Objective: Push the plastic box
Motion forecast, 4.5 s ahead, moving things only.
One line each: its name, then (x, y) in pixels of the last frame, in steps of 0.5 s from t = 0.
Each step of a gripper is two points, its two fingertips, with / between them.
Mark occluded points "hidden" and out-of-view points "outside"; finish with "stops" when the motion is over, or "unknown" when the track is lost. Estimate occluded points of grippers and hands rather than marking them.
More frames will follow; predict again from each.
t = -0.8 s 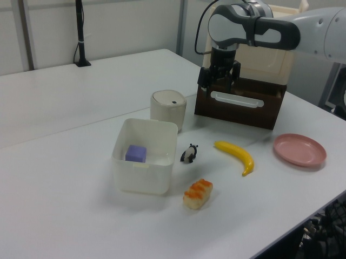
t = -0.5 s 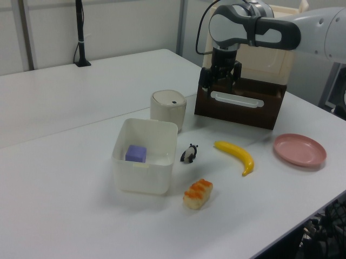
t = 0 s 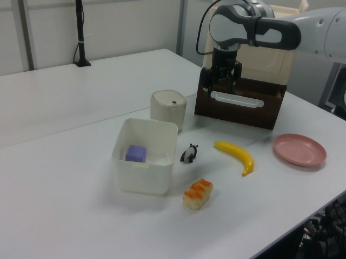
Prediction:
translucent white plastic box: (145, 156) (145, 156) (145, 156) (145, 156) (145, 156) (145, 156) (134, 153) (130, 151) (126, 149) (126, 149)
purple cube: (136, 155) (136, 155) (136, 155) (136, 155) (136, 155) (135, 155) (127, 152) (121, 151) (116, 150) (116, 150)
gripper: (228, 91)/(208, 97) (227, 93)/(207, 98) (225, 97)/(210, 105) (216, 107)/(209, 119) (201, 128)/(197, 141) (188, 146)/(185, 159) (173, 135)/(169, 150) (163, 124)/(160, 142) (185, 104)/(181, 121) (234, 85)/(218, 93)

